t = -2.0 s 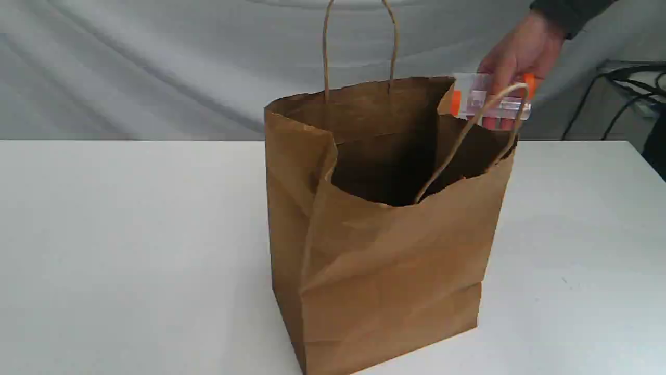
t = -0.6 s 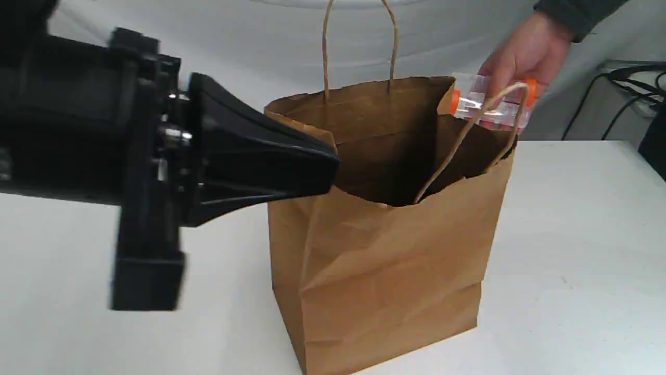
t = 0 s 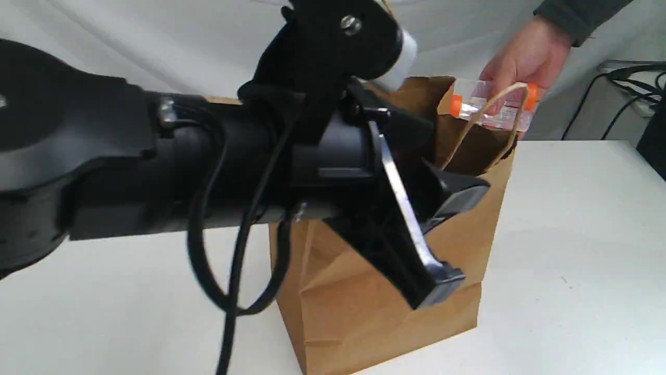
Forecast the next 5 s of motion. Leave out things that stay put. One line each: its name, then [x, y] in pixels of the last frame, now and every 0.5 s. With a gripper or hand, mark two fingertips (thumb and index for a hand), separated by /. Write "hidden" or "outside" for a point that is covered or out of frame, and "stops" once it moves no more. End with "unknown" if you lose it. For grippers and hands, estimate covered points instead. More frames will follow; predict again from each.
brown paper bag: [385, 221] [385, 221] [388, 223] [392, 227] [389, 233] [387, 238] [386, 240] [386, 240] [388, 239] [393, 236] [347, 245]
clear container with orange caps: [494, 104] [495, 104] [498, 105] [501, 104] [501, 101] [501, 98] [499, 96] [492, 93] [477, 87] [478, 91] [466, 70]
left gripper: [486, 189]/[433, 131] [523, 172]/[473, 130] [501, 173]/[473, 152] [474, 198]/[463, 190] [443, 210]/[438, 202] [412, 222]/[413, 214] [406, 224]/[408, 217] [406, 224]/[408, 217] [407, 224]/[409, 217] [406, 227]/[408, 218] [422, 130]/[426, 119]
right gripper: outside outside outside outside outside [463, 46]/[504, 48] [472, 63]/[500, 62] [473, 88]/[491, 85] [454, 116]/[472, 115] [436, 125]/[448, 127] [417, 138]/[426, 141]
human hand: [492, 111]/[489, 129] [492, 113]/[489, 129] [491, 114]/[492, 132] [494, 112]/[496, 135] [495, 111]/[502, 136] [497, 110]/[509, 137] [496, 108]/[508, 137] [489, 101]/[502, 131] [474, 89]/[491, 119] [476, 93]/[498, 124] [466, 65]/[475, 96]

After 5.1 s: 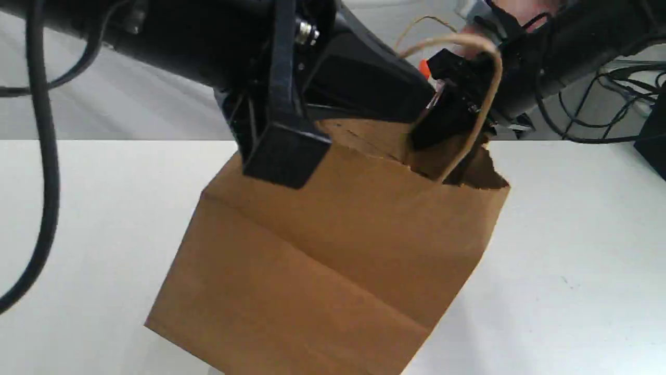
brown paper bag: [335, 248] [315, 236] [278, 212] [289, 215] [318, 208] [339, 190] [343, 201] [341, 218] [334, 220] stops
clear container with orange caps: [463, 65] hidden [398, 18] hidden hidden hidden hidden hidden hidden hidden hidden
left gripper: [427, 106]/[431, 94] [419, 75]/[425, 63] [415, 1]/[417, 0] [404, 13]/[409, 4] [382, 49]/[389, 33] [359, 109]/[362, 95] [340, 138]/[343, 126] [323, 160]/[325, 149] [328, 166]/[282, 126] [293, 146]/[253, 108] [259, 126]/[224, 89]
right gripper: [413, 141]/[421, 144] [400, 141]/[409, 144] [400, 120]/[409, 126] [397, 122]/[405, 126] [403, 112]/[411, 115] [398, 88]/[407, 91] [396, 101]/[404, 103] [394, 123]/[402, 123] [392, 126]/[401, 126] [388, 124]/[396, 124] [383, 123]/[392, 123]
human hand: [463, 57]/[468, 89] outside [409, 18]/[358, 40] [412, 38]/[363, 72] [488, 41]/[486, 60] [612, 99]/[626, 110] outside outside outside outside outside

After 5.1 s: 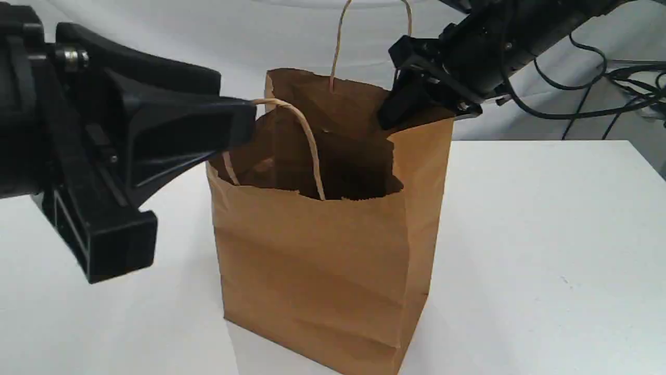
left gripper: [252, 122]/[219, 85] [214, 124]/[182, 85] [184, 125]/[152, 85] outside outside outside outside outside outside outside outside
right gripper: [382, 123]/[391, 123] [413, 83]/[433, 85] [437, 51]/[467, 54] outside outside outside outside outside outside outside outside

